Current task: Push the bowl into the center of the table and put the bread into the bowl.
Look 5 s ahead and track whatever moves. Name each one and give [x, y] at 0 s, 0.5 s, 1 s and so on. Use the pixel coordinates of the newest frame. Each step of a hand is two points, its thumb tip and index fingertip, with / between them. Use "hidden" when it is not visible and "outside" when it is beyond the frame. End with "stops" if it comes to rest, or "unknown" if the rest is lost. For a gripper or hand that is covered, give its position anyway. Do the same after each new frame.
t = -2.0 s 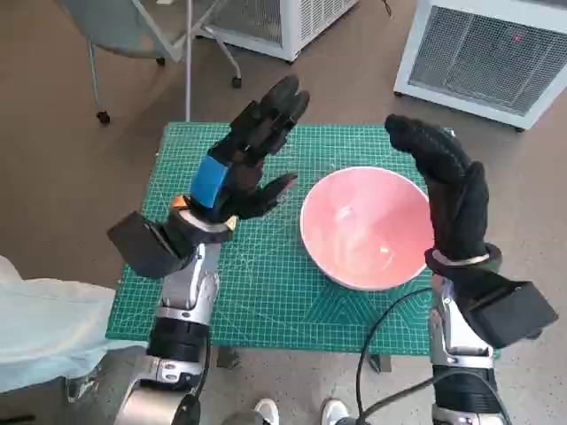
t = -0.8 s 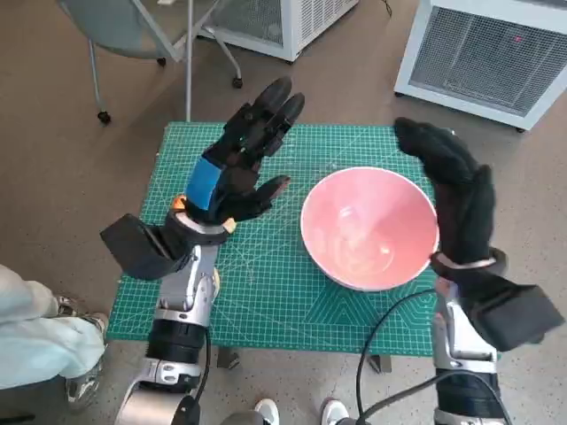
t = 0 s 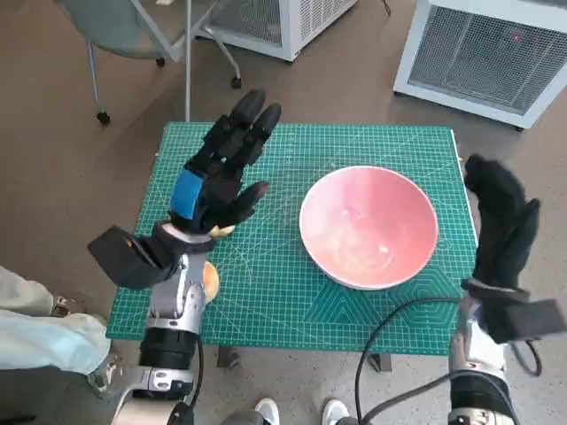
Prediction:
pink bowl: [369, 228] [369, 228] [363, 225] [343, 222] [322, 219] stops
hand on the left: [267, 184]/[278, 106] [263, 188]/[272, 113] [253, 189]/[261, 118] [243, 190]/[247, 120] [233, 192]/[233, 121] [234, 193]/[233, 123] [240, 193]/[240, 122] [253, 191]/[266, 115] [249, 192]/[261, 114] [229, 197]/[236, 116] [196, 203]/[205, 130]
hand on the right: [535, 201]/[472, 159] [492, 190]/[439, 168] [478, 172]/[433, 158] [457, 159]/[413, 148] [435, 146]/[393, 138] [432, 138]/[391, 130] [464, 128]/[402, 108] [479, 159]/[393, 116] [481, 168]/[395, 122] [475, 168]/[391, 124] [464, 168]/[381, 127]

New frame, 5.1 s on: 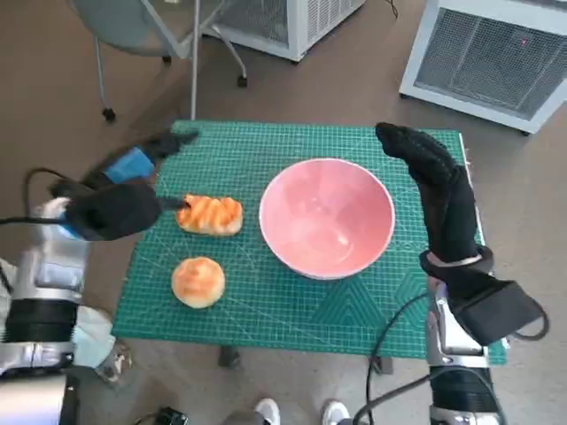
oblong ridged bread: [204, 217] [204, 217] [204, 217] [208, 203] [215, 181] [222, 159] [256, 163] [293, 192] [330, 220] [326, 228] [312, 233]
hand on the left: [189, 205]/[198, 134] [195, 224]/[207, 166] [204, 237]/[219, 186] [209, 226]/[227, 178] [213, 204]/[238, 155] [216, 181]/[248, 132] [245, 185]/[285, 136] [282, 211]/[322, 171] [319, 237]/[360, 205] [307, 244]/[363, 195] [264, 246]/[324, 171]
hand on the right: [462, 168]/[379, 127] [463, 167]/[381, 127] [466, 166]/[383, 127] [467, 166]/[384, 127] [468, 167]/[384, 127] [468, 168]/[384, 127] [470, 170]/[385, 129] [473, 173]/[388, 131] [475, 176]/[391, 134] [472, 177]/[390, 134] [468, 179]/[386, 135]

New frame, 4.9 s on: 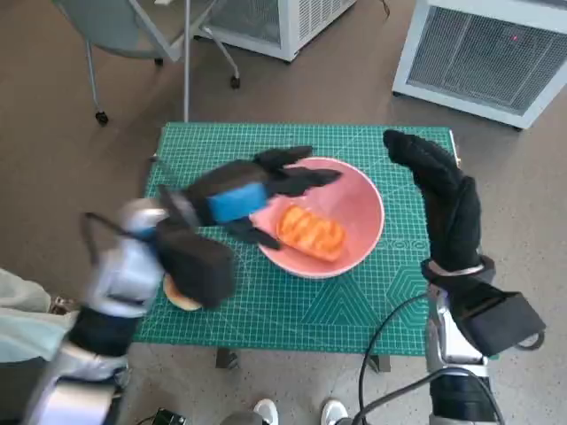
round bread bun: [193, 283] [193, 283] [193, 283] [193, 283] [193, 283] [192, 282] [185, 268] [188, 223] [234, 184] [287, 180] [307, 197]
hand on the left: [279, 246]/[340, 174] [204, 247]/[257, 159] [168, 274]/[219, 194] [167, 299]/[216, 227] [178, 314]/[227, 251] [183, 309]/[225, 272] [188, 281]/[213, 259] [192, 239]/[214, 215] [237, 204]/[263, 179] [288, 198]/[320, 172] [305, 211]/[343, 180]
hand on the right: [470, 179]/[387, 135] [463, 178]/[381, 135] [455, 179]/[376, 138] [451, 176]/[372, 138] [447, 175]/[366, 139] [445, 173]/[365, 137] [447, 172]/[366, 135] [449, 172]/[369, 135] [451, 172]/[371, 136] [459, 174]/[378, 136] [473, 176]/[390, 134]

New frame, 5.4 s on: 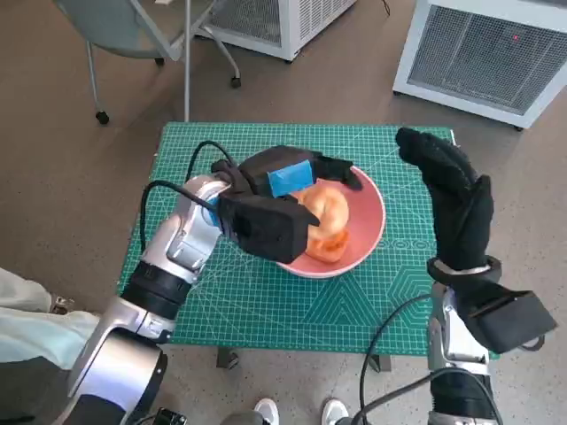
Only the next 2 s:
hand on the left: [318, 222]/[361, 187] [311, 218]/[353, 155] [301, 200]/[327, 108] [285, 179]/[286, 72] [274, 178]/[270, 75]
hand on the right: [485, 177]/[400, 133] [491, 177]/[405, 131] [499, 175]/[410, 126] [502, 163]/[408, 114] [498, 153]/[403, 106]

